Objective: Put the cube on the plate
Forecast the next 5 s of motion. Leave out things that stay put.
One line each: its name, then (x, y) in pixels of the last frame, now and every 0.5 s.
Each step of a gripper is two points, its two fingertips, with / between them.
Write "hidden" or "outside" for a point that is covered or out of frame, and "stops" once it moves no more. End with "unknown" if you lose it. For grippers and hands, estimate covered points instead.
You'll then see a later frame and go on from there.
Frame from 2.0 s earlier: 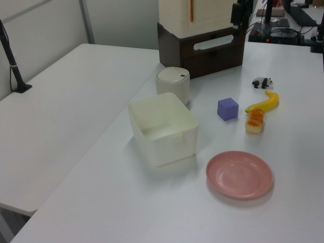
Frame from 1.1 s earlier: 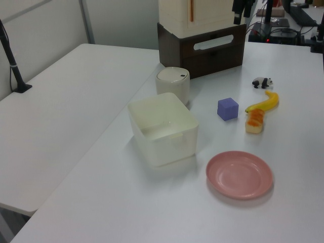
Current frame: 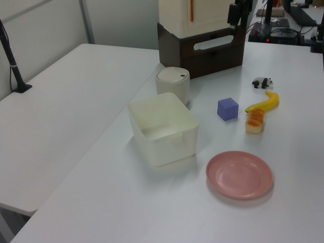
purple cube: (228, 109) (228, 109) (228, 109) (228, 109) (228, 109) (228, 109) (228, 109) (228, 109) (228, 109) (227, 108) (221, 109)
gripper: (243, 27)/(233, 36) (243, 29)/(234, 37) (243, 29)/(234, 38) (244, 34)/(235, 42) (244, 35)/(235, 44) (244, 36)/(235, 45) (233, 65)/(226, 78) (235, 78)/(231, 94) (236, 94)/(236, 111) (237, 102)/(237, 115) (236, 110)/(236, 110)

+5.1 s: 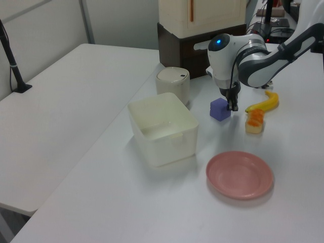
purple cube: (220, 109) (218, 109) (215, 108) (212, 111) (209, 116) (209, 116) (210, 115) (215, 110) (218, 109) (218, 108) (219, 105)
gripper: (236, 110)/(236, 110) (233, 104)/(233, 106) (230, 86)/(226, 103) (229, 85)/(225, 102) (226, 92)/(222, 110) (211, 105)/(204, 121) (210, 107)/(202, 123) (216, 94)/(208, 111) (222, 97)/(214, 114) (228, 93)/(221, 111) (232, 95)/(226, 112)

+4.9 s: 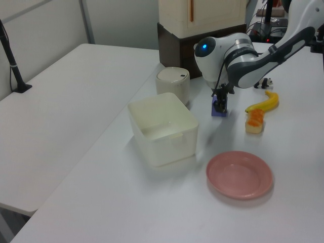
purple cube: (219, 106) (217, 103) (216, 101) (212, 101) (211, 109) (224, 129) (238, 147) (238, 153) (232, 163) (231, 168) (231, 168)
gripper: (232, 94)/(226, 111) (230, 102)/(229, 106) (229, 102)/(228, 103) (224, 100)/(224, 101) (223, 110)/(222, 112) (239, 127)/(239, 130) (257, 148)/(257, 151) (258, 145)/(257, 154) (258, 137)/(257, 159) (248, 113)/(242, 137) (242, 55)/(232, 70)

